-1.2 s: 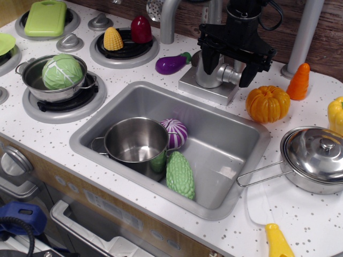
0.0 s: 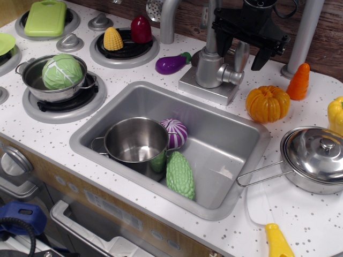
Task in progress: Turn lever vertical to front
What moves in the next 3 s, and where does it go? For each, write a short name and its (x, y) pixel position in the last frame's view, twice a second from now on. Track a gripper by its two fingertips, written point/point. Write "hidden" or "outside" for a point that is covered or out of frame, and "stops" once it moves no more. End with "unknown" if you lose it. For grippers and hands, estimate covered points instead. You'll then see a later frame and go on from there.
silver faucet lever: (240, 62) (240, 62) (238, 64) (235, 70) (233, 77) (230, 84) (228, 88)
black robot gripper: (221, 57)/(255, 70) (228, 58)/(251, 67) (229, 61)/(247, 67) (224, 71)/(244, 77) (221, 84)/(240, 89) (217, 97)/(237, 100) (212, 105)/(243, 112)

